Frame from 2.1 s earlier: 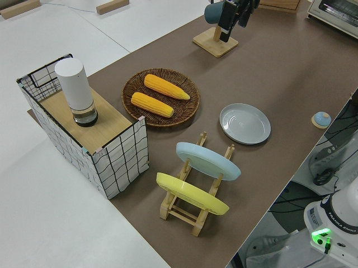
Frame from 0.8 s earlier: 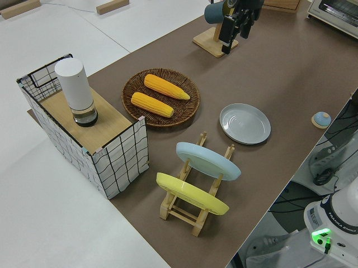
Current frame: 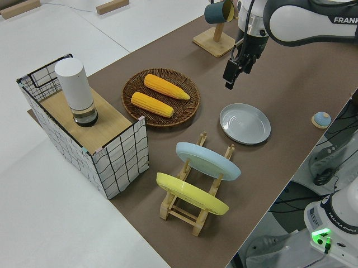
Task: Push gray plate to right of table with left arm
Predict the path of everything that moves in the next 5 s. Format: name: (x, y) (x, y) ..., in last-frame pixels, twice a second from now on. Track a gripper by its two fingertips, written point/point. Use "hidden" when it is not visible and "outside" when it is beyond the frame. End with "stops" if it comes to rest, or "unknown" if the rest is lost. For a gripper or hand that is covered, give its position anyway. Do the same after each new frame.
gray plate: (245, 124) (245, 124) (245, 124) (245, 124) (245, 124) (245, 124) (247, 121) (250, 115) (254, 108) (262, 99) (272, 89)
black robot gripper: (229, 88)/(247, 73) (228, 105)/(245, 90) (227, 123)/(244, 108) (226, 137)/(243, 122) (227, 137)/(239, 126) (228, 137)/(236, 130) (231, 135)/(236, 130) (237, 128)/(241, 124) (243, 122)/(246, 119) (253, 113)/(255, 110) (266, 103)/(268, 101)

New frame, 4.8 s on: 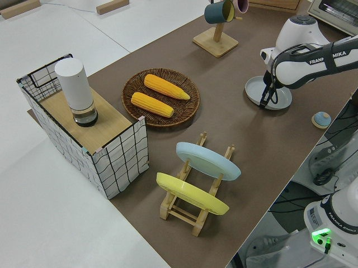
gray plate: (268, 93) (277, 85) (286, 76) (292, 69) (298, 62) stops
black robot gripper: (262, 107)/(263, 104) (273, 99)/(275, 96) (285, 90)/(286, 88) (292, 84)/(293, 81) (299, 77)/(300, 75) (300, 75)/(301, 73) (300, 75)/(301, 70) (300, 76)/(300, 66) (295, 75)/(296, 62) (282, 69)/(286, 59) (266, 67)/(274, 57)

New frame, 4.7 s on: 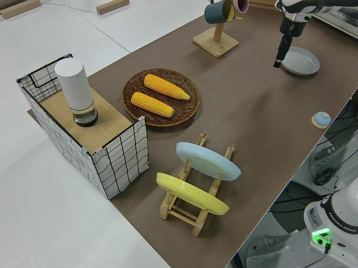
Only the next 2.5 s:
black robot gripper: (276, 66)/(281, 58) (257, 67)/(267, 56) (238, 67)/(253, 55) (222, 66)/(241, 52) (217, 56)/(238, 41) (214, 49)/(237, 33)

